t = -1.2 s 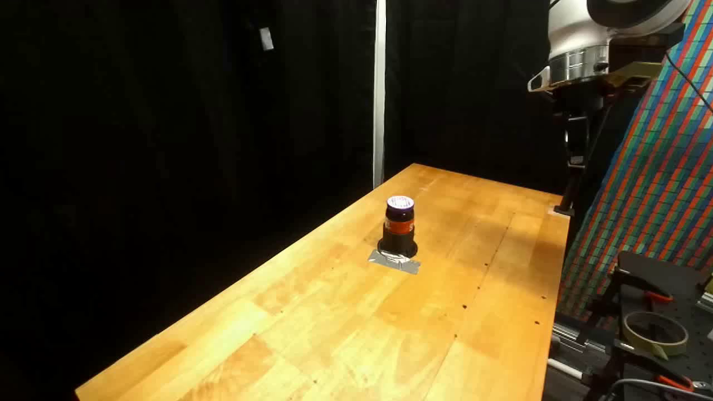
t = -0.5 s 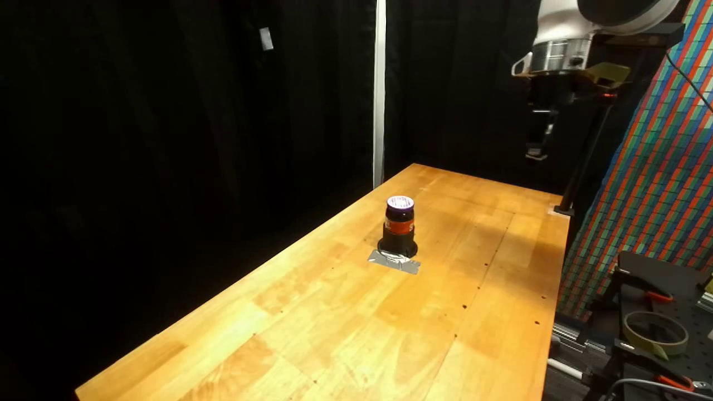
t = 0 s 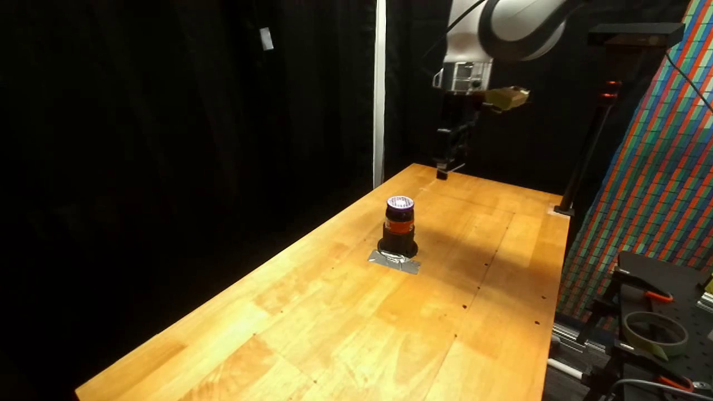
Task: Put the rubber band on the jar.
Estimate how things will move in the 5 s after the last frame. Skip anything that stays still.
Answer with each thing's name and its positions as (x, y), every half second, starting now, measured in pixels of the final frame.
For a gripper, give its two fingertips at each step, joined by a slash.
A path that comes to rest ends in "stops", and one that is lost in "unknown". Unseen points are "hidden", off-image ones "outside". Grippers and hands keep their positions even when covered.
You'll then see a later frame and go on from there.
thin rubber band: (451, 168) (415, 191) (398, 200) (394, 208) (394, 209) (395, 212) (390, 213) (398, 214) (407, 215) stops
gripper: (459, 167)/(444, 177) (421, 189)/(405, 201) (406, 197)/(388, 210) (406, 204)/(389, 218) (404, 205)/(387, 219) (406, 209)/(388, 223) (397, 207)/(379, 220) (409, 212)/(392, 226) (425, 212)/(408, 224) (436, 217)/(425, 224) (432, 218)/(431, 219)

